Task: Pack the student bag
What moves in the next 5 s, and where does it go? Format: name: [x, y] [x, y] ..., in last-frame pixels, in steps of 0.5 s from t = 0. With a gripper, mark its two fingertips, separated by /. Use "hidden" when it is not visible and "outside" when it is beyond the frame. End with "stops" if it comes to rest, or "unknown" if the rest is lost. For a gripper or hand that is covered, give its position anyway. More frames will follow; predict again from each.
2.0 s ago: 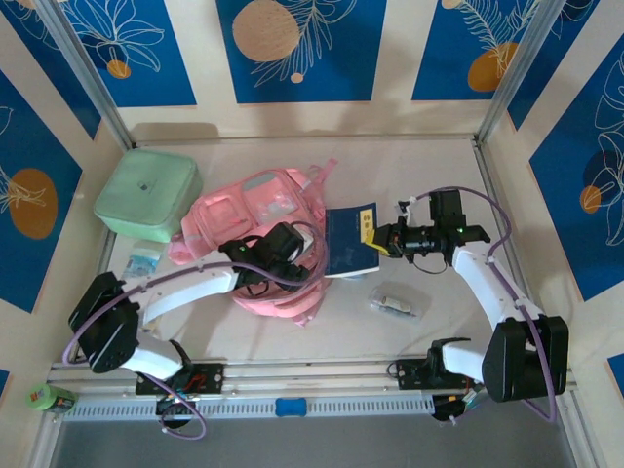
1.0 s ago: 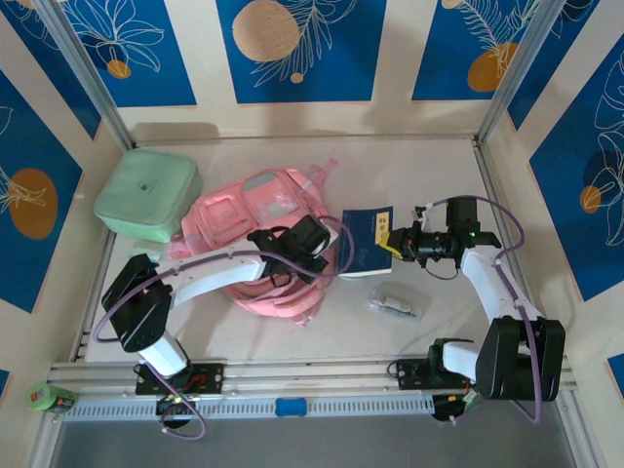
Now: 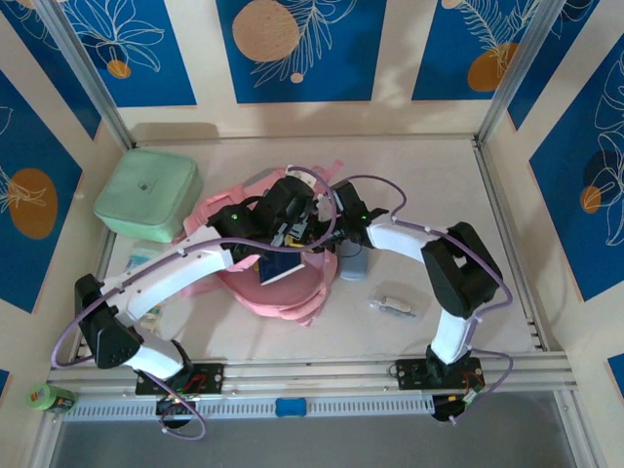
pink backpack: [262, 242] [262, 242] [262, 242] [262, 242] [262, 241] [262, 240] [262, 240] [262, 239] [262, 234] [267, 231] [273, 227]
gray-blue pencil case: [354, 251] [354, 250] [355, 250] [355, 250] [355, 250] [355, 250] [355, 250] [355, 249] [357, 248] [364, 246] [374, 243]
robot's left gripper: [293, 200]/[293, 201] [291, 200]/[292, 200] [292, 203]/[292, 203] [292, 202]/[293, 202] [295, 221]/[304, 223] [225, 245]/[246, 242] [191, 271]/[207, 260] [198, 258]/[208, 249] [209, 252]/[209, 252] [227, 256]/[227, 256] [237, 263]/[237, 263]
robot's right gripper: [292, 242]/[295, 244] [307, 258]/[317, 262] [288, 270]/[288, 270] [291, 248]/[292, 249] [323, 262]/[333, 262] [313, 288]/[324, 287] [293, 307]/[305, 305] [289, 308]/[301, 307] [295, 296]/[306, 295] [324, 263]/[337, 264] [299, 285]/[317, 280]

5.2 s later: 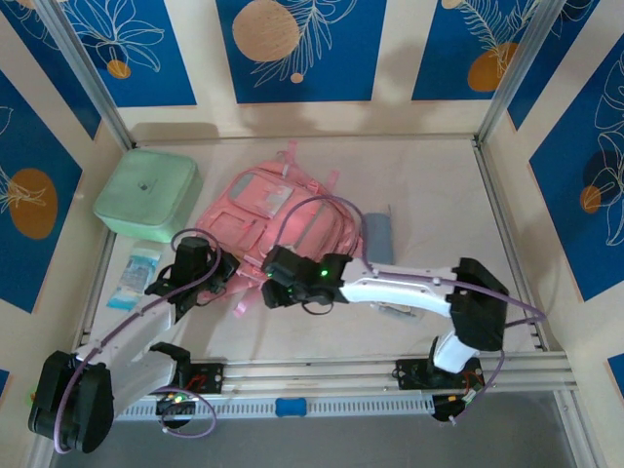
pink backpack: [276, 226] [278, 226] [280, 224] [282, 222] [283, 222] [284, 221] [284, 220] [285, 219] stops
robot's left gripper: [237, 262]/[237, 262] [238, 262]/[238, 262] [249, 263]/[249, 263] [249, 263]/[249, 263] [250, 263]/[250, 263] [248, 263]/[248, 263] [248, 264]/[248, 264] [244, 259]/[244, 259] [237, 236]/[237, 236] [229, 238]/[241, 228] [250, 282]/[264, 267]
robot's right gripper: [272, 292]/[289, 286] [251, 291]/[263, 287] [264, 280]/[277, 275] [265, 278]/[274, 275] [280, 279]/[280, 279] [309, 282]/[310, 282] [298, 284]/[306, 280] [315, 283]/[315, 283] [313, 286]/[313, 286] [297, 287]/[297, 287] [296, 289]/[296, 289]

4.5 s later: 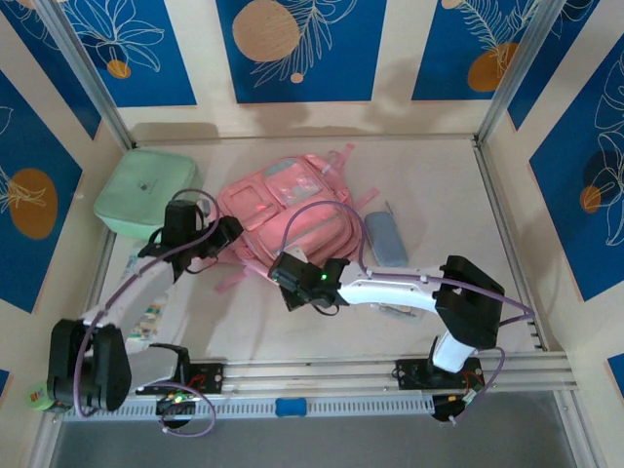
robot's left gripper: [229, 238]/[241, 228] [251, 283]/[265, 268] [269, 278]/[277, 268] [269, 269]/[269, 269] [244, 257]/[245, 256] [237, 248]/[242, 245] [243, 267]/[258, 256] [254, 280]/[269, 266] [256, 277]/[264, 269] [256, 271]/[256, 270] [234, 265]/[235, 265]
robot's right gripper: [297, 287]/[297, 287] [296, 289]/[296, 289] [294, 291]/[294, 291] [300, 292]/[300, 291] [326, 284]/[327, 284] [304, 287]/[304, 287] [303, 286]/[303, 286] [302, 286]/[303, 286] [302, 287]/[302, 287] [307, 286]/[307, 286] [344, 268]/[344, 268]

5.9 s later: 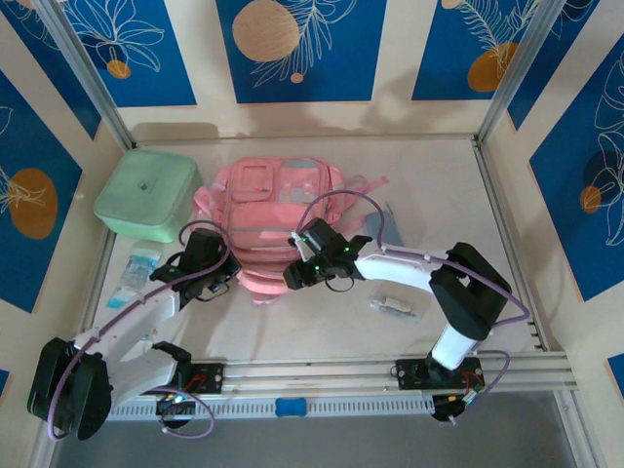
gray-blue pencil case: [386, 240] [386, 240] [386, 240] [386, 240] [386, 240] [386, 240] [386, 240] [386, 240] [386, 240] [391, 255] [395, 265]
robot's left gripper: [235, 264]/[235, 264] [235, 264]/[236, 264] [235, 264]/[235, 264] [224, 250]/[224, 250] [224, 249]/[235, 241] [265, 277]/[281, 263] [272, 279]/[286, 262] [273, 278]/[281, 267] [275, 274]/[276, 274] [253, 275]/[253, 275] [236, 276]/[236, 276]
robot's right gripper: [289, 280]/[302, 274] [293, 278]/[295, 276] [298, 276]/[298, 276] [305, 276]/[305, 276] [297, 283]/[297, 283] [296, 283]/[297, 283] [297, 284]/[297, 284] [297, 284]/[297, 284] [299, 283]/[300, 283] [315, 272]/[315, 272] [334, 257]/[334, 257]

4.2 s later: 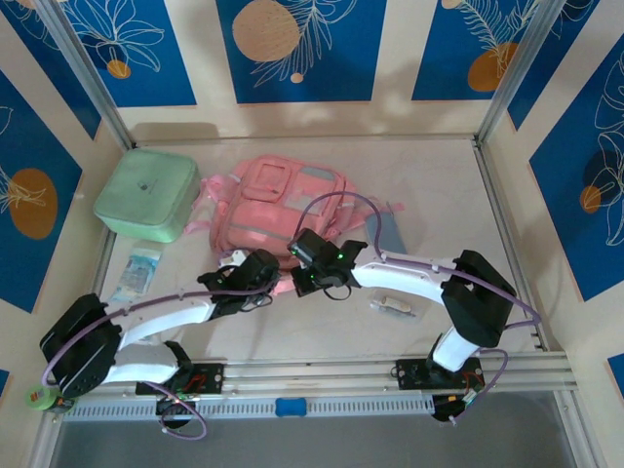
gray-blue pencil case: [386, 241] [395, 264] [395, 266] [396, 267] [396, 267] [396, 267] [396, 270] stops
robot's left gripper: [271, 274]/[271, 274] [243, 275]/[243, 275] [229, 279]/[233, 275] [250, 259]/[262, 254] [286, 269]/[293, 267] [282, 280]/[285, 279] [257, 261]/[265, 258] [294, 248]/[310, 245] [301, 245]/[316, 241] [300, 238]/[311, 234] [301, 235]/[302, 234]
robot's right gripper: [303, 280]/[303, 280] [325, 263]/[325, 263] [329, 258]/[333, 258] [324, 228]/[338, 230] [324, 227]/[336, 232] [325, 222]/[325, 222] [319, 211]/[319, 211] stops

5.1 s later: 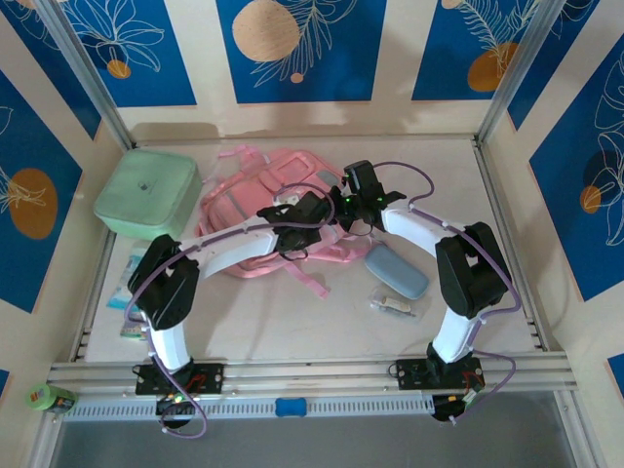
robot's left gripper: [301, 234]/[301, 234] [286, 245]/[286, 245] [273, 253]/[274, 253] [295, 237]/[309, 234] [288, 236]/[306, 229] [290, 229]/[295, 227] [292, 230]/[299, 227] [294, 228]/[294, 228] [293, 231]/[294, 231] [282, 243]/[286, 243] [285, 243]/[285, 243]

